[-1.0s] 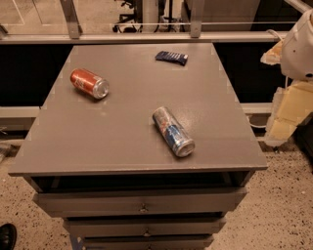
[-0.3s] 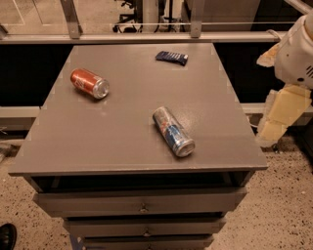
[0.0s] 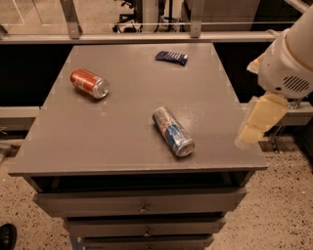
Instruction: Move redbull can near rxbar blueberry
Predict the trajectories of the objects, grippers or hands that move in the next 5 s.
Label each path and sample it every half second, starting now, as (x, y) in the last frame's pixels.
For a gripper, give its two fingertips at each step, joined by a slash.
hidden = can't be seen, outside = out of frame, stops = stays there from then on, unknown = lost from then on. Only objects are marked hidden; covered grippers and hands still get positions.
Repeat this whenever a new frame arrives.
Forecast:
blue and silver Red Bull can: (173, 132) (173, 132) (173, 132) (173, 132) (173, 132) (172, 119) (174, 100) (175, 96) (180, 86) (180, 68) (174, 63)
robot gripper with yellow fingers: (242, 146)/(248, 68) (210, 149)/(231, 84) (186, 154)/(213, 100) (173, 156)/(200, 110) (164, 157)/(191, 118) (172, 140)/(186, 124) (182, 117)/(194, 101) (183, 114)/(195, 98) (188, 103)/(200, 87) (188, 84)/(198, 70) (181, 76)/(190, 63)

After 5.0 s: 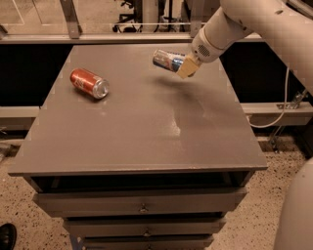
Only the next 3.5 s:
blue and silver Red Bull can: (174, 63) (173, 64) (176, 63) (177, 68) stops
robot gripper with yellow fingers: (181, 76)/(190, 63) (180, 77)/(189, 64) (181, 76)/(191, 63) (178, 81)/(192, 61) (174, 85)/(194, 54) (178, 83)/(199, 50) (191, 83)/(217, 47) (201, 83)/(231, 45)

